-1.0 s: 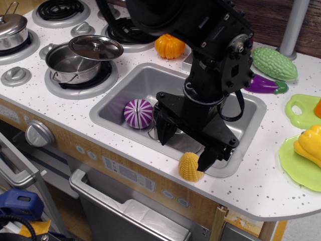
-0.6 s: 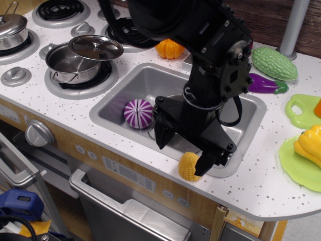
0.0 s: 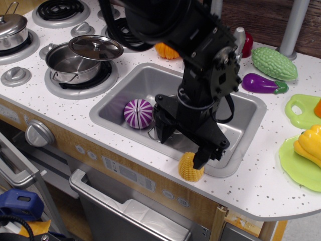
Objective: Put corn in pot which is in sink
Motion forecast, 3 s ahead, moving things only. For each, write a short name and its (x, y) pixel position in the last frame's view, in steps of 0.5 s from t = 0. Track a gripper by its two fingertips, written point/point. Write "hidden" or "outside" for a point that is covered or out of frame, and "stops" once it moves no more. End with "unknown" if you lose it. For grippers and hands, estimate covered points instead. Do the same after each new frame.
yellow toy corn: (191, 167) (191, 166) (192, 165) (182, 141) (183, 118) (173, 113) (173, 111)
black robot gripper: (162, 143)/(196, 169) (169, 153)/(199, 174) (177, 162)/(200, 176) (170, 137)/(191, 152) (170, 113)/(190, 130) (161, 111)/(177, 125) (160, 109)/(176, 123)

